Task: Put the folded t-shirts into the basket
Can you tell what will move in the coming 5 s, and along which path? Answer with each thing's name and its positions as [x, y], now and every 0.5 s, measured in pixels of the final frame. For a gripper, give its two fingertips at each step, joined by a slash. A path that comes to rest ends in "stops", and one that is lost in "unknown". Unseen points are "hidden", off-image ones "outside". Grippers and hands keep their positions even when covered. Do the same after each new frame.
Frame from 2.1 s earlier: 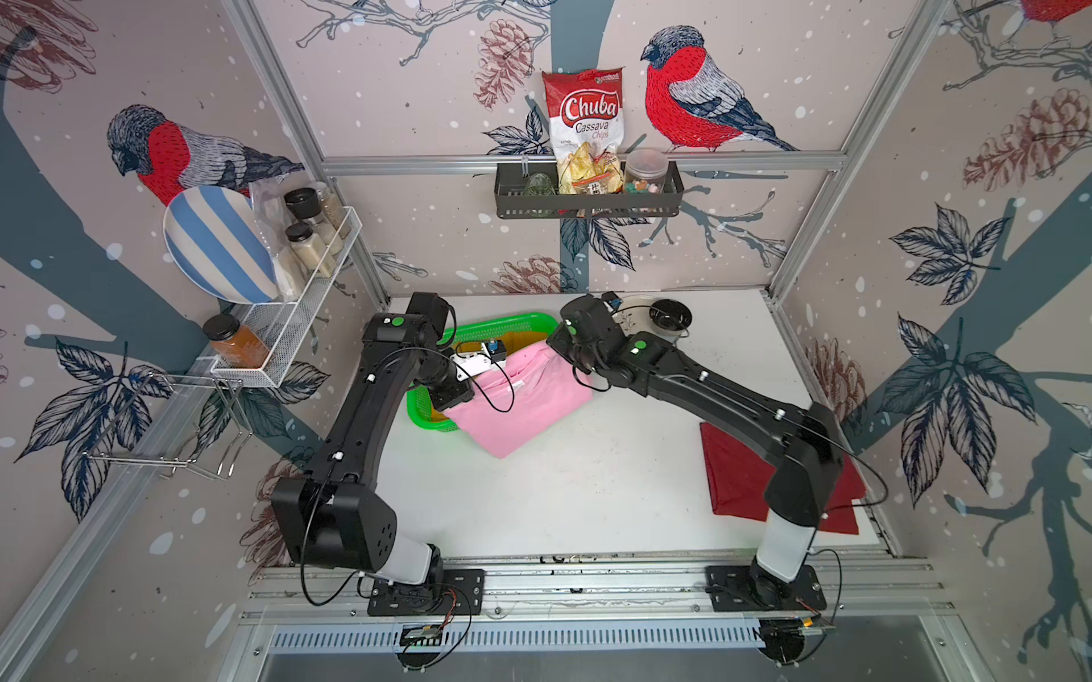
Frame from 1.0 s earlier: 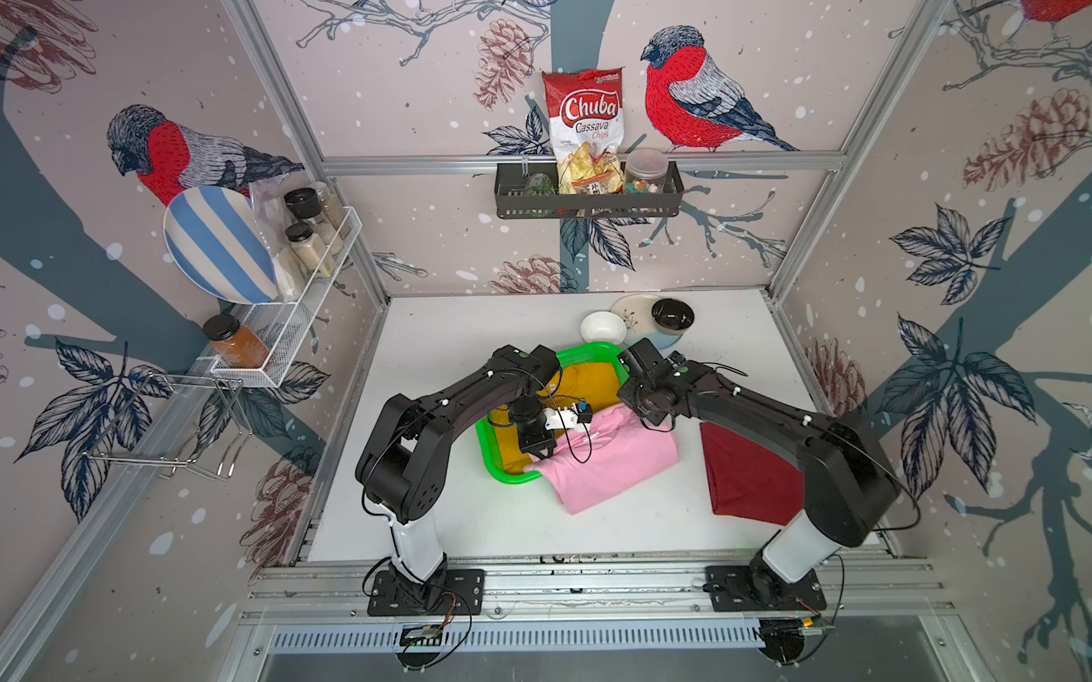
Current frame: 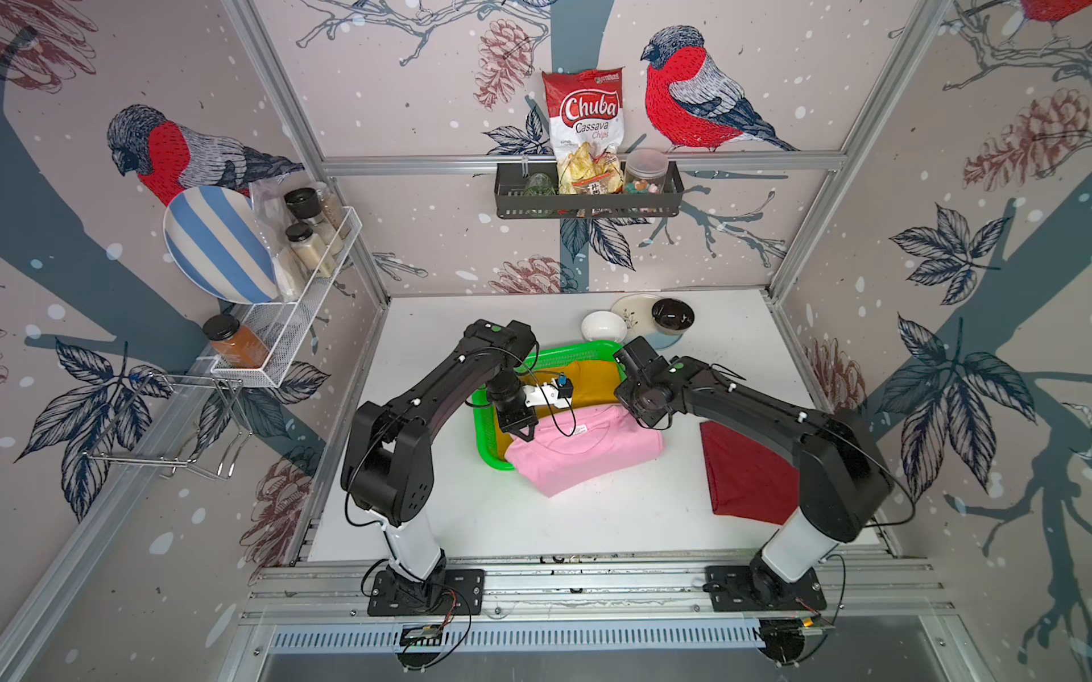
pink folded t-shirt: [584, 447] [615, 472] [624, 463] [616, 440] [603, 431] [608, 442] [610, 446] [600, 437] [591, 430] stops
green plastic basket: [556, 406] [579, 429] [590, 433] [593, 428] [595, 429] stops
yellow folded t-shirt: [555, 411] [579, 434] [589, 439] [589, 435] [591, 435] stops
robot's left gripper: [528, 437]/[528, 439] [550, 478]/[550, 480] [575, 455]/[575, 457] [564, 435]/[564, 437] [551, 431]/[551, 433] [568, 459]/[568, 461] [563, 457]/[563, 459] [547, 433]/[547, 435] [528, 404]/[531, 422] [509, 353]/[528, 392] [462, 370]/[500, 388]
robot's right gripper: [632, 402]/[633, 404] [655, 432]/[656, 433] [678, 393]/[680, 395] [687, 383]/[689, 385] [662, 383]/[664, 385] [682, 391]/[683, 393] [684, 408]/[686, 410] [660, 388]/[661, 390] [632, 353]/[647, 369] [652, 365]/[680, 381] [649, 405]/[676, 404]

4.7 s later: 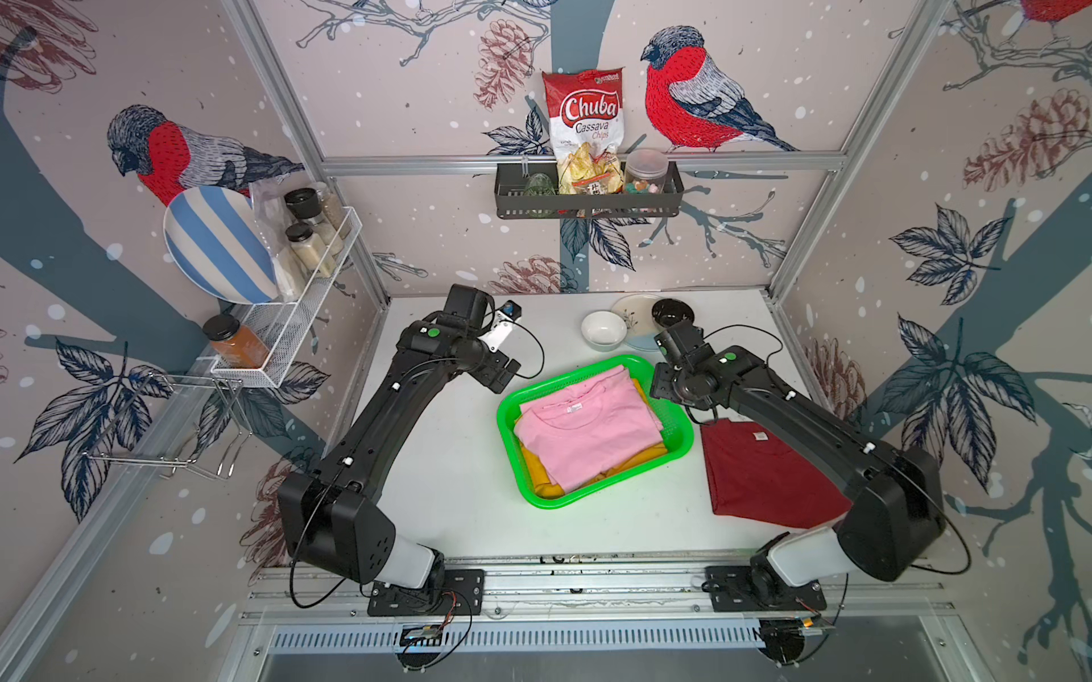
pink folded t-shirt: [589, 428] [601, 426] [602, 426] [588, 425] [555, 414] [541, 406] stops
dark red folded t-shirt: [780, 474] [780, 474] [780, 474] [780, 474] [780, 474] [780, 474] [780, 474] [760, 465] [735, 459] stops
green plastic basket: [595, 430] [608, 427] [609, 428] [594, 427] [555, 414] [536, 404] stops
yellow folded t-shirt: [592, 435] [604, 432] [605, 433] [591, 432] [554, 419] [536, 409] stops
robot's left gripper: [478, 347]/[512, 374] [460, 381]/[497, 400] [471, 394]/[506, 414] [470, 395]/[504, 418] [442, 389]/[479, 410] [462, 365]/[495, 394] [556, 352]/[578, 390] [580, 339]/[608, 368] [620, 345]/[646, 374] [656, 378]/[675, 411] [645, 406]/[664, 436]
robot's right gripper: [656, 385]/[687, 393] [656, 406]/[681, 406] [676, 388]/[704, 392] [654, 397]/[669, 398] [622, 399]/[631, 399] [611, 382]/[636, 386] [742, 411]/[764, 429] [708, 453]/[720, 462] [685, 417]/[711, 443] [792, 407]/[819, 450] [764, 393]/[791, 428]

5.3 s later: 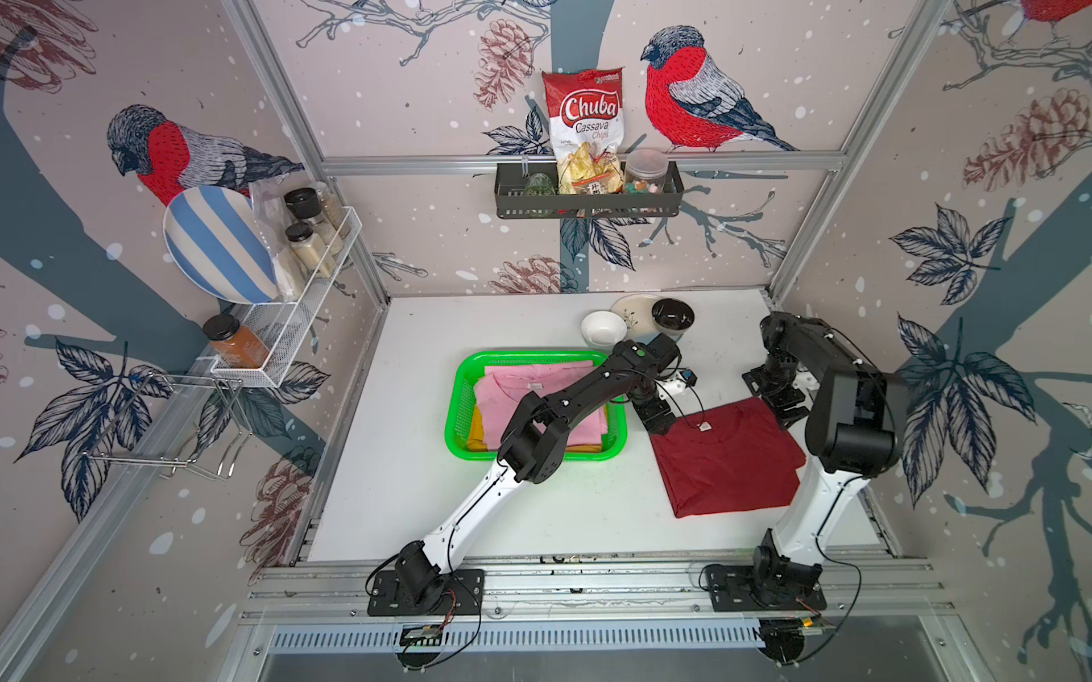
dark red folded t-shirt: [727, 459] [727, 459] [727, 459] [728, 460] [726, 460] [719, 456] [679, 430] [610, 427] [567, 429] [549, 424] [538, 416]
robot's left gripper: [647, 408]/[664, 435] [655, 416]/[671, 441] [652, 425]/[665, 446] [653, 428]/[663, 444] [662, 442]/[663, 443] [654, 435]/[655, 437] [635, 409]/[636, 411] [559, 413]/[560, 416] [478, 423]/[479, 426] [474, 393]/[475, 395] [485, 376]/[486, 378]
robot's right gripper: [757, 397]/[782, 429] [750, 396]/[775, 426] [738, 403]/[760, 431] [741, 411]/[747, 421] [750, 410]/[751, 412] [758, 404]/[759, 406] [743, 389]/[744, 391] [685, 387]/[686, 390] [605, 392]/[606, 394] [587, 386]/[588, 388] [588, 380]/[589, 382]

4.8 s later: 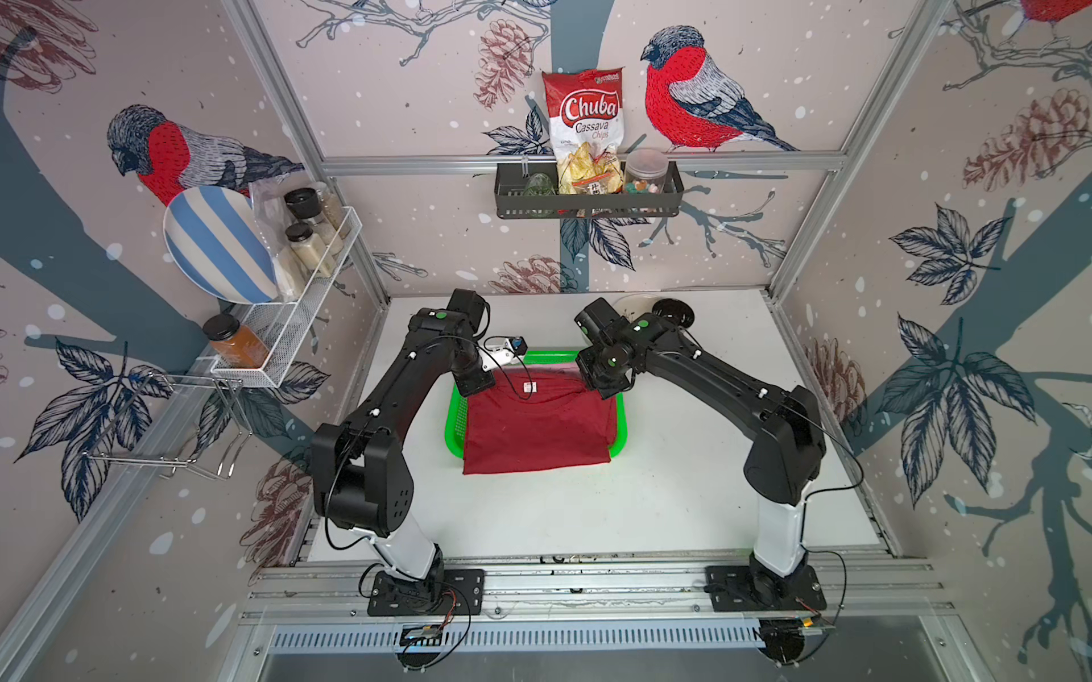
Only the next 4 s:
dark red folded t-shirt: [537, 421] [539, 407] [541, 407] [541, 407] [548, 407] [584, 407] [609, 406] stops
green plastic basket: [536, 404] [536, 404] [536, 404] [536, 404] [544, 404] [583, 406] [612, 406] stops
robot's left gripper: [480, 382]/[481, 384] [483, 363]/[489, 378] [437, 317]/[471, 346] [388, 389]/[433, 383] [444, 411]/[479, 404] [508, 421]/[538, 428] [516, 405]/[545, 420] [451, 411]/[488, 414] [434, 387]/[474, 387]
robot's right gripper: [587, 381]/[589, 384] [586, 362]/[601, 395] [612, 317]/[646, 349] [710, 346]/[762, 357] [695, 367]/[739, 379] [702, 371]/[744, 388] [726, 381]/[772, 399] [732, 401]/[777, 415] [717, 378]/[760, 385]

